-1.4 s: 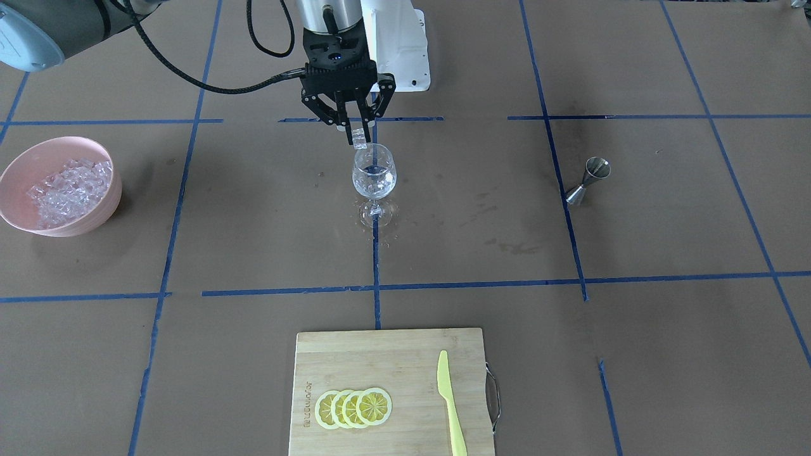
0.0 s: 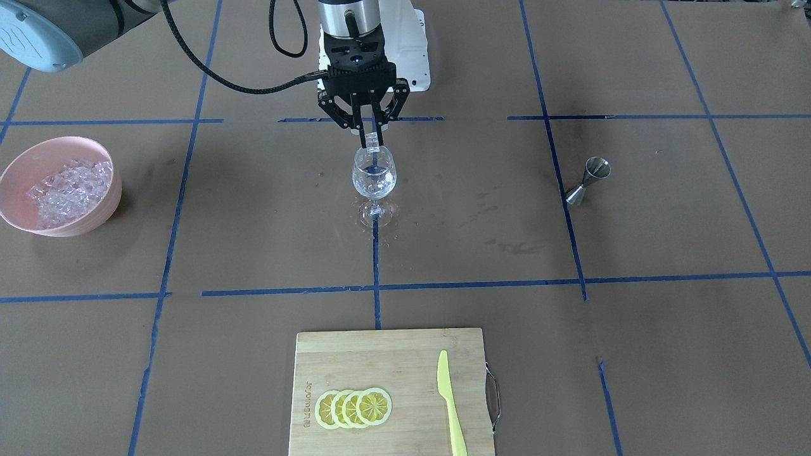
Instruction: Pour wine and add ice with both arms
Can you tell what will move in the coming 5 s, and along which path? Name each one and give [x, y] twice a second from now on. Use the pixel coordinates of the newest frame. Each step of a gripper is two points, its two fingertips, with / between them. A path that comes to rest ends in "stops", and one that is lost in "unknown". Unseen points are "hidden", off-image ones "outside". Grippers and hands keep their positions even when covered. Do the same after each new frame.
clear ice cube: [373, 142] [373, 161] [374, 179] stops
robot's right gripper: [381, 144]/[368, 146] [386, 144]/[364, 148] [396, 138]/[342, 146] [329, 172]/[271, 181] [159, 212]/[93, 232] [14, 208]/outside outside outside outside stops

